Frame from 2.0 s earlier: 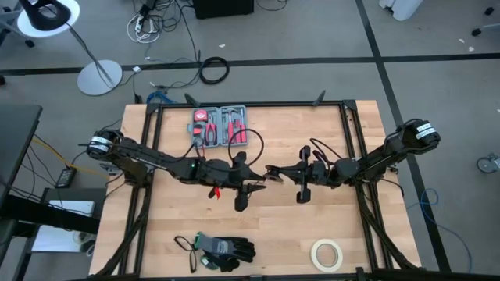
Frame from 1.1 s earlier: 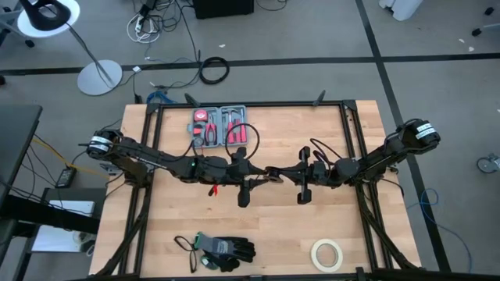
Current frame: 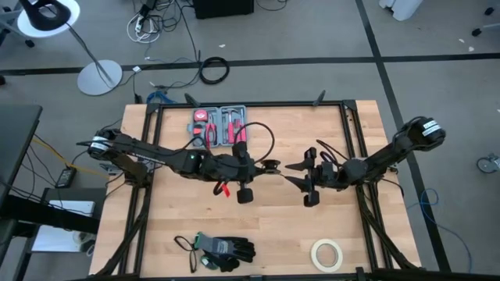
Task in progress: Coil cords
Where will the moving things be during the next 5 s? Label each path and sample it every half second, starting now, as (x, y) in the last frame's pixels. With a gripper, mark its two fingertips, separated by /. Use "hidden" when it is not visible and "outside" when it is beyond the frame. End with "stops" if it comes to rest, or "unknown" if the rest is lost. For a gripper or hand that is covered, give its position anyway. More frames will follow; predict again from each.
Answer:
black cord: (270, 168) (270, 170) (269, 171) (268, 173) (270, 174) (271, 179) (272, 185) (270, 187) (269, 191) stops
robot's left gripper: (265, 173)/(265, 173) (263, 180)/(263, 180) (274, 174)/(274, 174) (277, 172)/(277, 172) (278, 172)/(278, 172) (269, 179)/(269, 179) (264, 181)/(264, 181) (263, 186)/(263, 186) (256, 192)/(256, 192) stops
robot's right gripper: (286, 177)/(286, 167) (279, 179)/(279, 171) (271, 178)/(272, 171) (270, 176)/(271, 170) (271, 174)/(271, 174) (276, 180)/(276, 180) (282, 192)/(282, 192) (280, 196)/(279, 191) (280, 200)/(280, 195) (273, 190)/(273, 184) (262, 186)/(262, 180)

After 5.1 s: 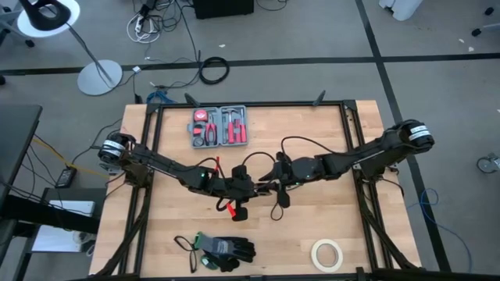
black cord: (268, 194) (267, 196) (267, 199) (265, 194) (263, 188) (263, 186) (263, 185) (262, 184) (262, 184) (262, 182) (260, 177)
robot's left gripper: (257, 196)/(257, 196) (256, 194)/(256, 194) (252, 193)/(252, 194) (254, 189)/(254, 190) (259, 192)/(259, 193) (254, 186)/(254, 187) (259, 188)/(259, 191) (258, 183)/(259, 188) (262, 181)/(262, 187) (262, 181)/(262, 181) (261, 182)/(261, 182)
robot's right gripper: (260, 187)/(260, 181) (259, 186)/(259, 186) (262, 189)/(262, 189) (263, 179)/(263, 179) (274, 174)/(274, 174) (274, 176)/(274, 176) (270, 174)/(270, 174) (271, 174)/(271, 174) (270, 175)/(270, 175) (268, 177)/(269, 174) (273, 176)/(273, 170)

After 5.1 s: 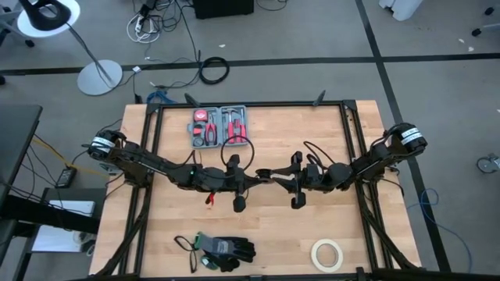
black cord: (260, 176) (258, 182) (261, 176) (264, 168) (264, 165) (264, 162) (264, 167) (263, 173) (264, 179) (263, 182) (259, 181)
robot's left gripper: (261, 182)/(261, 182) (254, 187)/(254, 187) (260, 179)/(260, 179) (263, 172)/(263, 172) (264, 168)/(264, 168) (264, 166)/(264, 166) (264, 164)/(264, 164) (261, 171)/(261, 171) (255, 178)/(255, 178) (255, 180)/(255, 180) (252, 183)/(252, 184)
robot's right gripper: (273, 178)/(273, 171) (273, 173)/(274, 168) (267, 185)/(267, 179) (266, 178)/(267, 172) (260, 173)/(261, 167) (260, 171)/(261, 165) (256, 166)/(257, 161) (261, 182)/(261, 181) (276, 188)/(276, 188) (278, 189)/(278, 189) (270, 190)/(269, 187)

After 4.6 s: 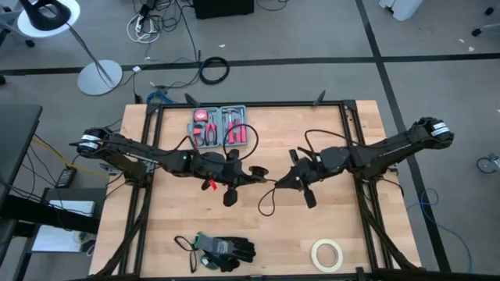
black cord: (262, 182) (258, 181) (262, 190) (265, 192) (265, 192) (264, 192) (264, 192) (264, 192) stops
robot's left gripper: (255, 181)/(255, 181) (249, 185)/(249, 185) (253, 191)/(253, 191) (254, 193)/(254, 193) (255, 194)/(255, 194) (255, 193)/(255, 193) (255, 190)/(255, 190) (256, 189)/(256, 189) stops
robot's right gripper: (276, 187)/(275, 187) (272, 192)/(271, 189) (273, 192)/(272, 188) (272, 184)/(272, 181) (259, 182)/(259, 179) (257, 184)/(257, 181) (258, 186)/(258, 186) (259, 187)/(259, 185) (259, 180)/(259, 175) (259, 176)/(259, 172) (261, 177)/(261, 176)

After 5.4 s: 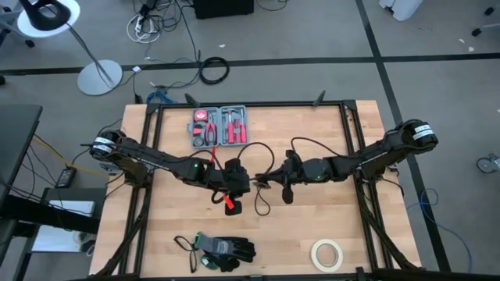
black cord: (262, 191) (264, 187) (266, 183) (269, 180) (268, 171) (268, 162) (266, 158) (269, 157) stops
robot's left gripper: (250, 189)/(250, 191) (258, 186)/(258, 188) (259, 193)/(259, 195) (264, 184)/(264, 185) (255, 174)/(256, 175) (257, 160)/(258, 162) (257, 156)/(262, 164) (261, 156)/(266, 164) (265, 160)/(265, 160) (276, 163)/(276, 163) (279, 170)/(279, 170)
robot's right gripper: (265, 177)/(265, 177) (271, 172)/(271, 172) (276, 174)/(276, 174) (279, 173)/(279, 173) (281, 162)/(281, 162) (280, 156)/(280, 156) (276, 152)/(276, 152) stops

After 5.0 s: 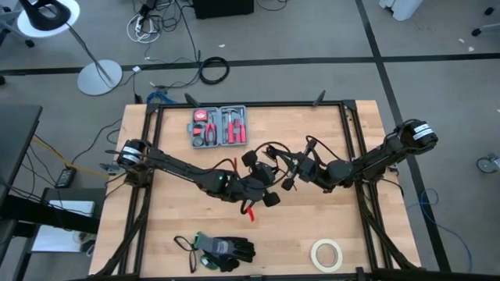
black cord: (272, 159) (271, 166) (271, 172) (273, 180) (277, 182) (278, 183) (278, 183) (280, 182) (284, 176) (283, 170) (282, 169)
robot's left gripper: (279, 170)/(279, 170) (276, 168)/(276, 168) (269, 170)/(269, 170) (269, 176)/(269, 176) (268, 177)/(268, 177) (262, 180)/(262, 183) (252, 184)/(252, 188) (256, 189)/(256, 193) (255, 196)/(255, 200) (260, 190)/(261, 196) (265, 185)/(266, 190)
robot's right gripper: (277, 150)/(277, 150) (276, 154)/(276, 154) (274, 164)/(274, 164) (279, 175)/(279, 175) (282, 179)/(282, 179) (283, 180)/(283, 180) (284, 179)/(284, 179) (287, 176)/(287, 176) (292, 168)/(292, 168) (291, 165)/(291, 165) (289, 163)/(289, 163)

